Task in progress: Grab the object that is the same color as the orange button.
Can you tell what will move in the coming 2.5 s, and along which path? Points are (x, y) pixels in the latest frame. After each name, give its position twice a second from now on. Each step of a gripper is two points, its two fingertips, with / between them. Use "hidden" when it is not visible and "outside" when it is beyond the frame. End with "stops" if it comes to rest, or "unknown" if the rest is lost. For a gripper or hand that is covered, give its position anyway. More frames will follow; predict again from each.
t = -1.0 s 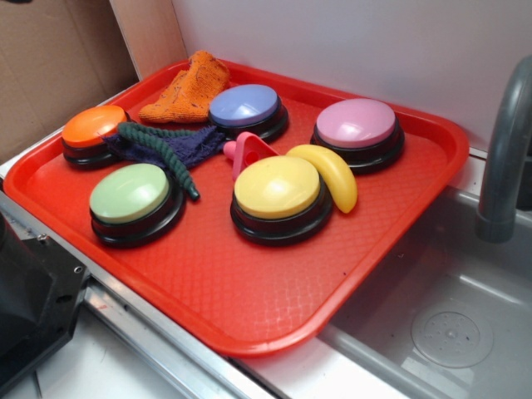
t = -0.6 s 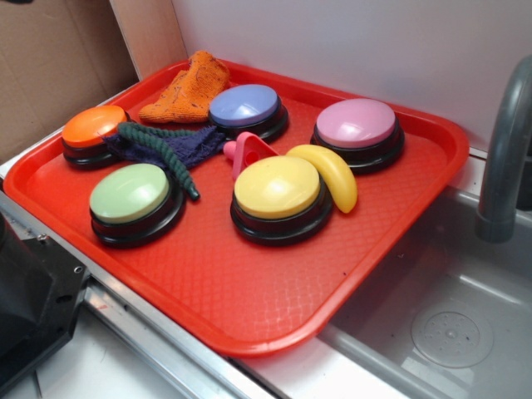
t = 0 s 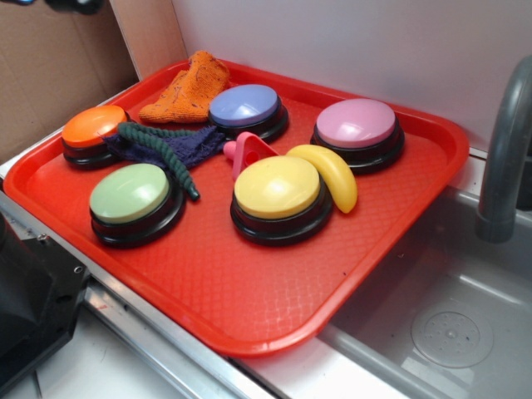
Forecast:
robot's right gripper: (40, 9)/(91, 16) (106, 41)/(162, 39) (149, 62)/(200, 58) (174, 84)/(222, 81) (190, 95)/(221, 93) (195, 99)/(212, 98)

